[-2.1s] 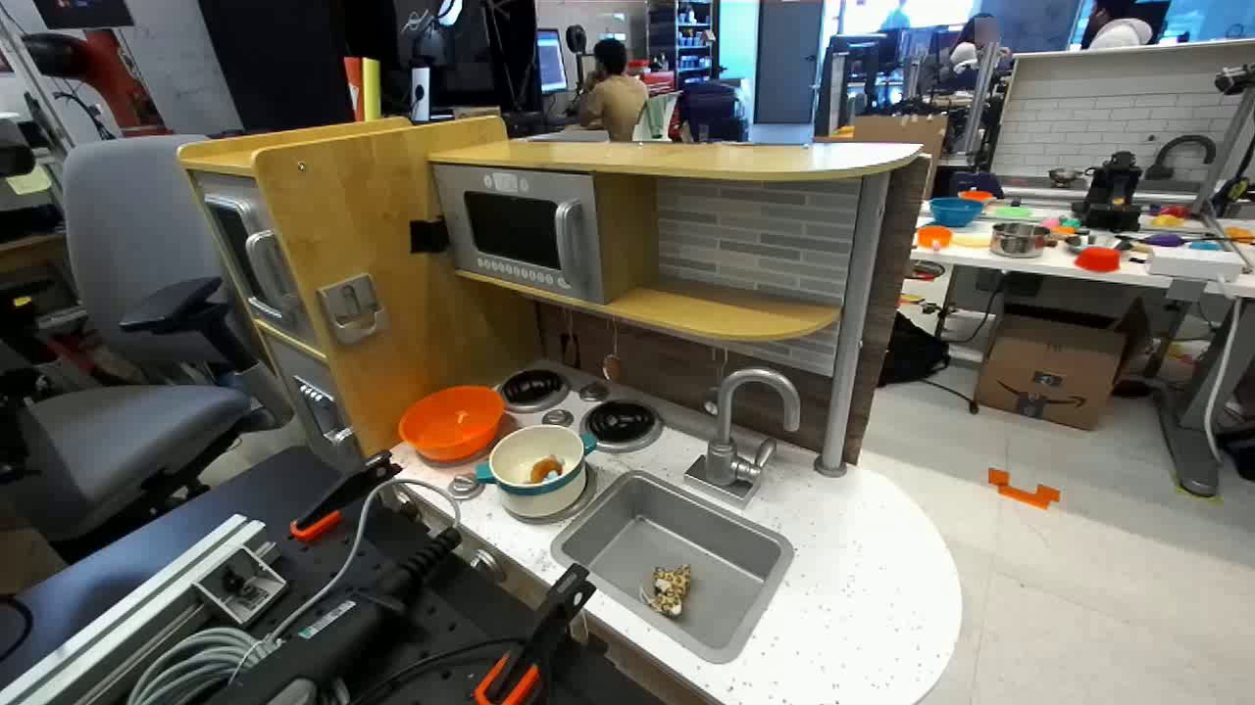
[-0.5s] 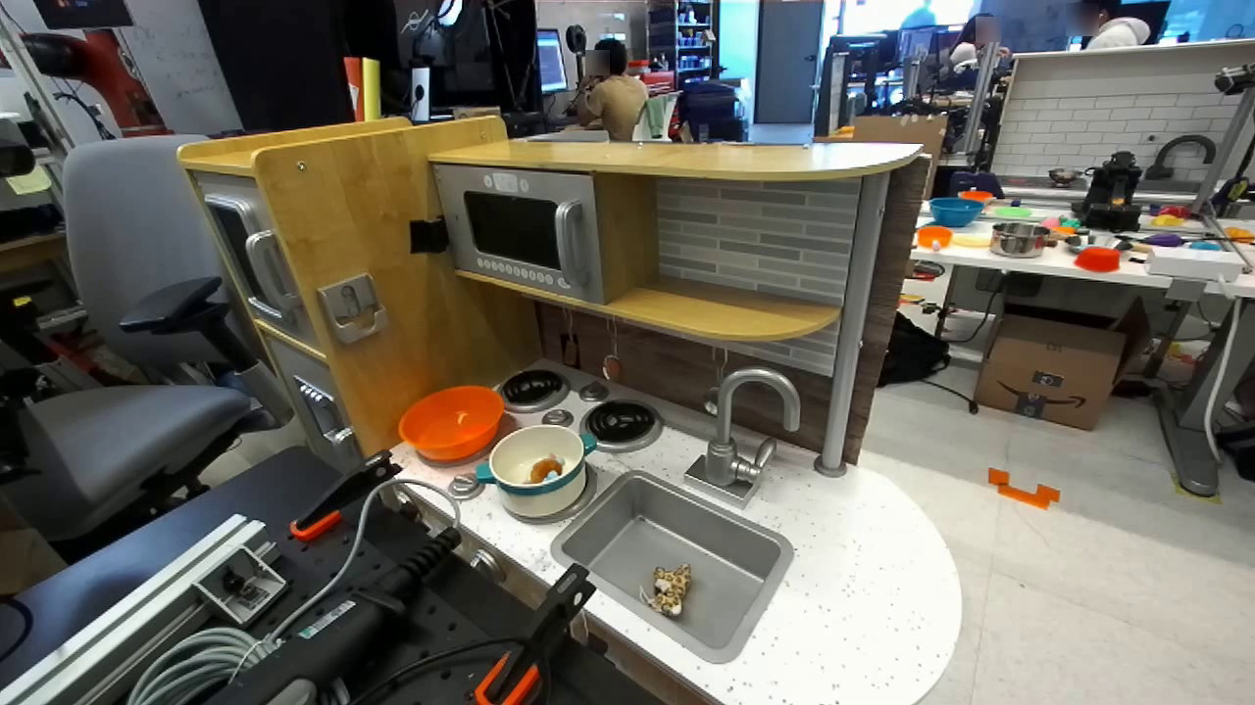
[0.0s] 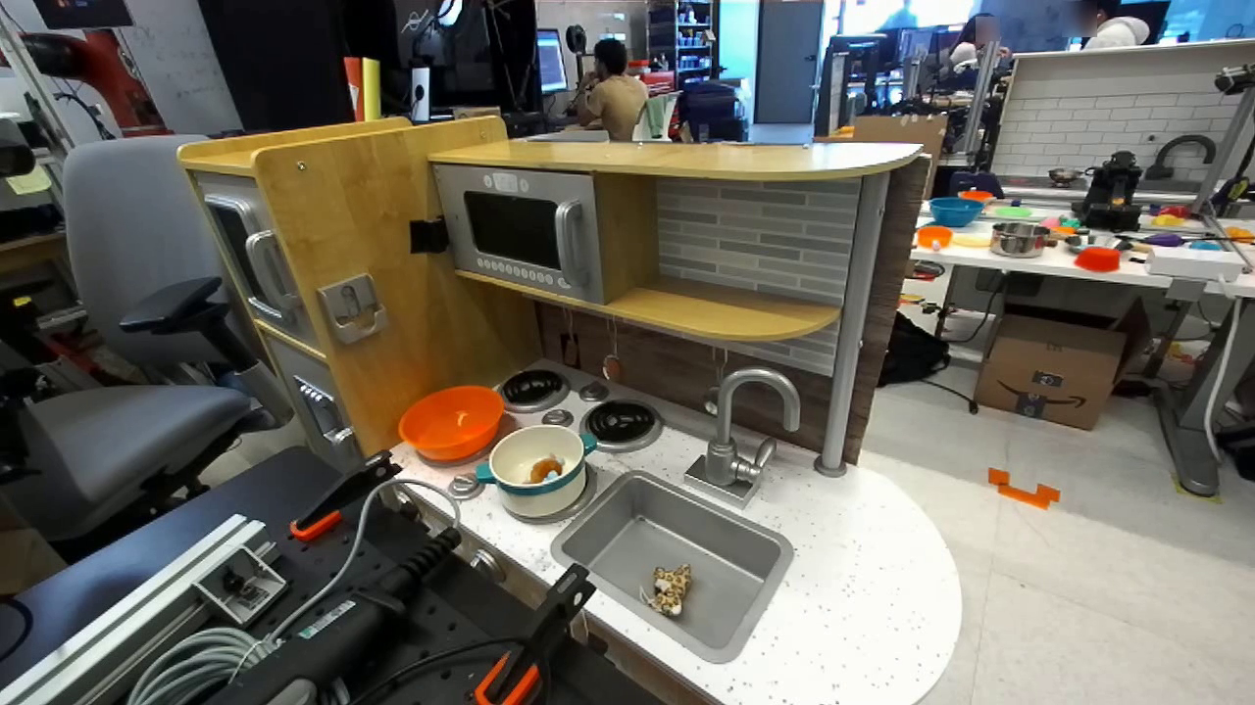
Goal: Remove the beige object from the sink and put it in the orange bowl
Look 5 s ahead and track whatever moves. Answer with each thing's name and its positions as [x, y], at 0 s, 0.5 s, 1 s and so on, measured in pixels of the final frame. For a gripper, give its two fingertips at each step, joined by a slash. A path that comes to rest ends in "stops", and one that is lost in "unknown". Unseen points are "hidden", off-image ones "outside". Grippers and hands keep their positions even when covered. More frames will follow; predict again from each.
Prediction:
gripper: outside [592, 162]/[509, 156] [606, 340]/[530, 313] [594, 493]/[523, 452] [619, 555]/[551, 515] [645, 571]/[578, 539] [670, 578]/[605, 547] [680, 585]/[616, 556] [688, 594]/[626, 565] [685, 608]/[637, 587] [673, 601]/[657, 594]

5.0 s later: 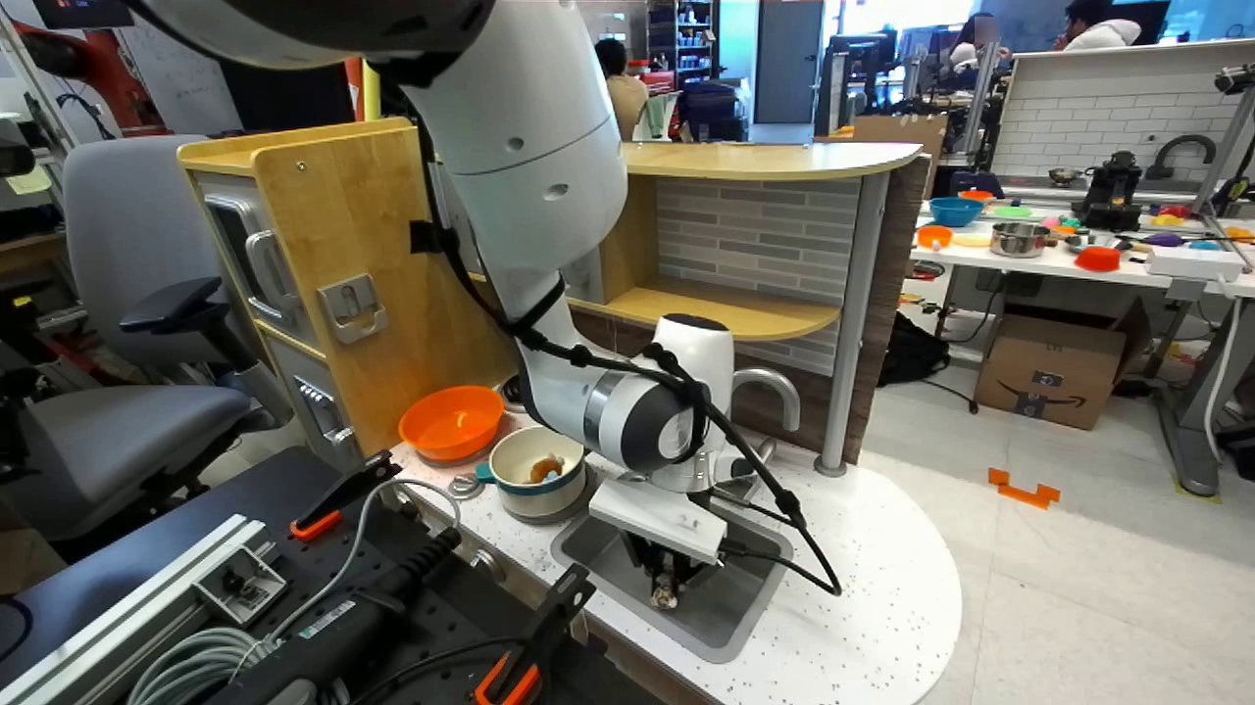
beige spotted leopard toy: [665, 586] [657, 540] [616, 487] [530, 411] [446, 354] [380, 328] [370, 343] [386, 368] [406, 392] [414, 404] [423, 417]
gripper: [673, 601]/[657, 594] [665, 559]/[652, 554] [631, 499]/[617, 494] [539, 423]/[525, 420] [454, 356]/[441, 353] [387, 336]/[375, 334] [373, 350]/[361, 348] [411, 384]/[400, 381] [415, 400]/[404, 398] [424, 415]/[414, 413] [453, 416]/[432, 412]

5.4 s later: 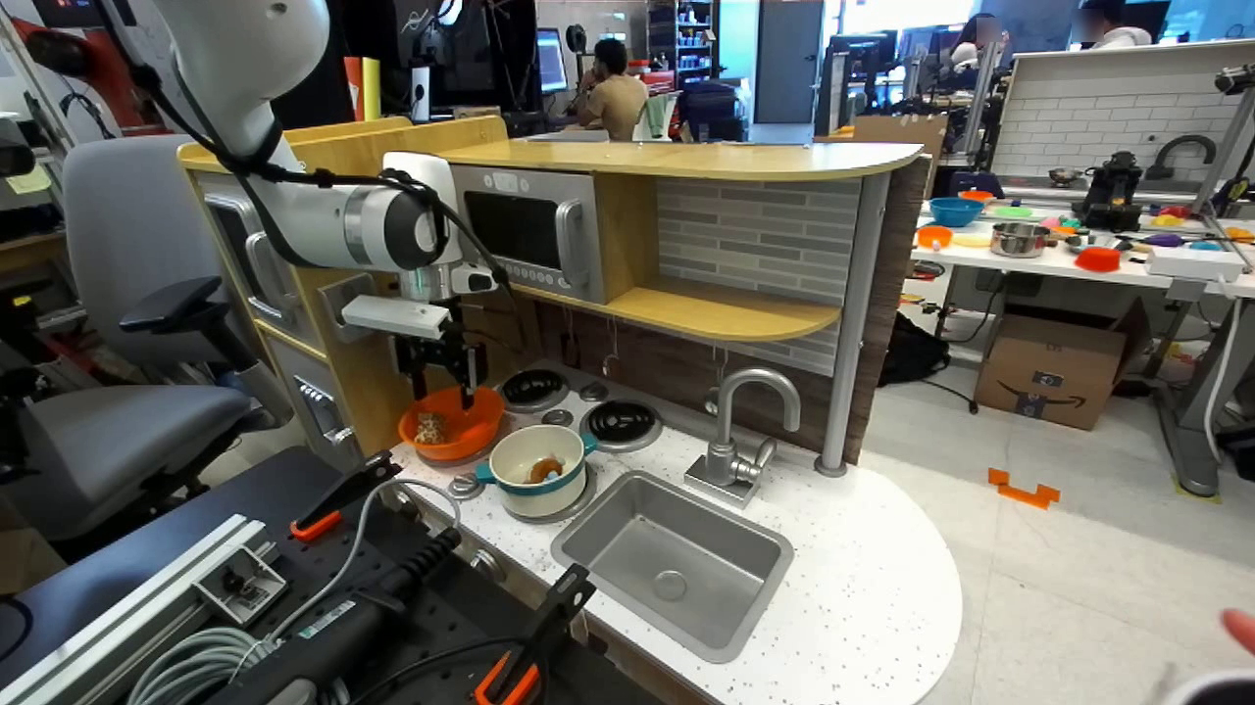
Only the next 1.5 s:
gripper: [467, 405]/[424, 397] [473, 373]/[421, 364] [479, 362]/[423, 351] [481, 356]/[418, 341]

